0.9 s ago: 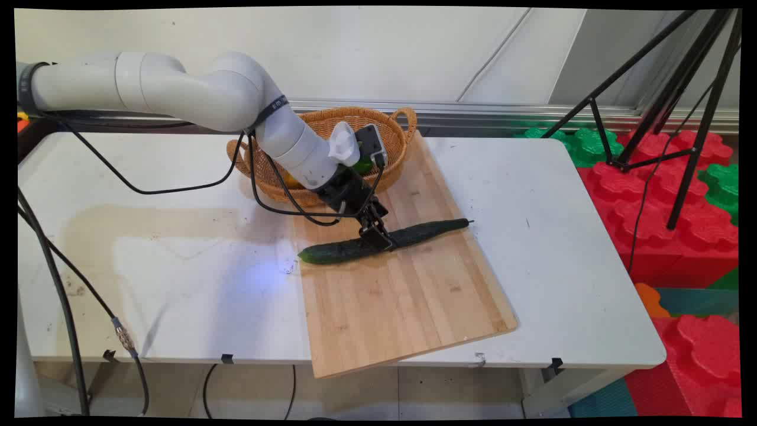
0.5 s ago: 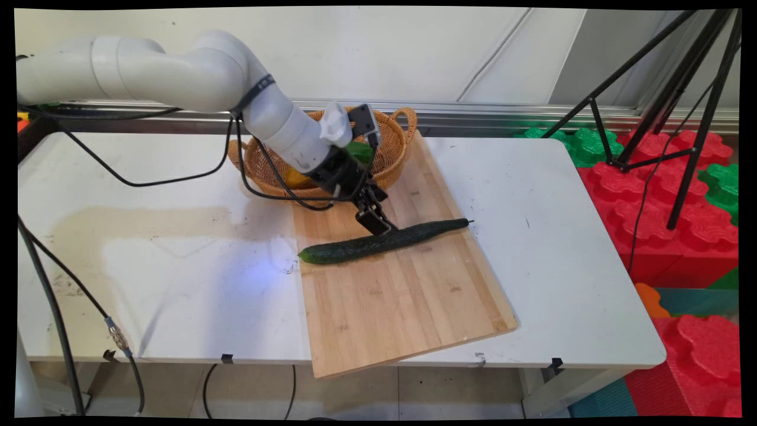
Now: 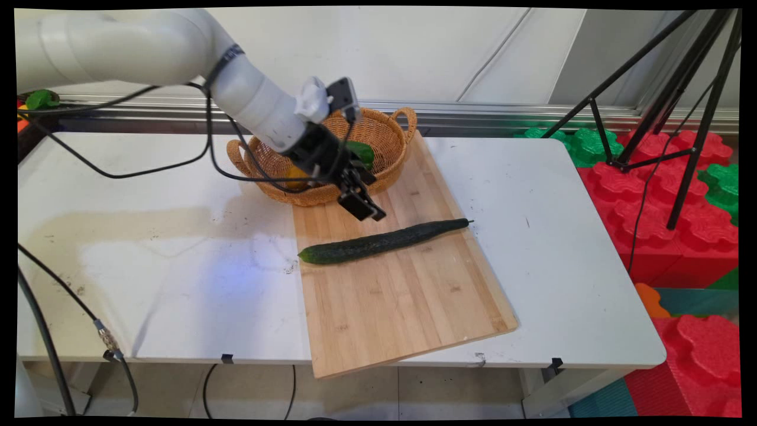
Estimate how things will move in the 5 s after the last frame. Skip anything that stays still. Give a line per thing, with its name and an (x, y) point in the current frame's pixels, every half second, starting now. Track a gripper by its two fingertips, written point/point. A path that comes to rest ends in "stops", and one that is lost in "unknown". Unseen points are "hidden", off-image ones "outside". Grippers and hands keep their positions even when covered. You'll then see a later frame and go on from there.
black robot gripper: (381, 218)/(374, 179) (355, 200)/(348, 162) (336, 184)/(329, 146) (316, 172)/(311, 135) (296, 169)/(292, 134) (288, 168)/(284, 135) (296, 172)/(291, 142) (306, 178)/(301, 150) (310, 185)/(305, 158) (311, 185)/(306, 160) (314, 180)/(309, 157)

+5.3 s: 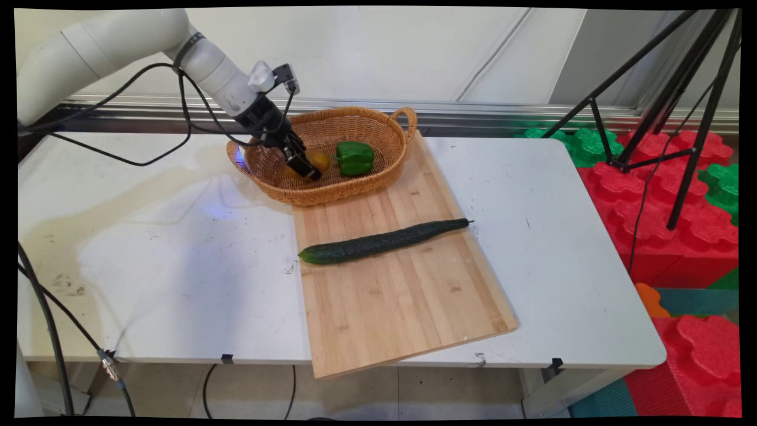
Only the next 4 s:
yellow-brown potato: (307, 163) (309, 145) (314, 144) (319, 149) (325, 187) (332, 227) (339, 256) (341, 272) (344, 278)
black robot gripper: (317, 176)/(311, 155) (320, 159)/(314, 137) (324, 159)/(318, 136) (328, 166)/(322, 143) (330, 207)/(327, 181) (337, 248)/(334, 221) (343, 278)/(341, 250) (343, 294)/(344, 266) (344, 299)/(348, 272)

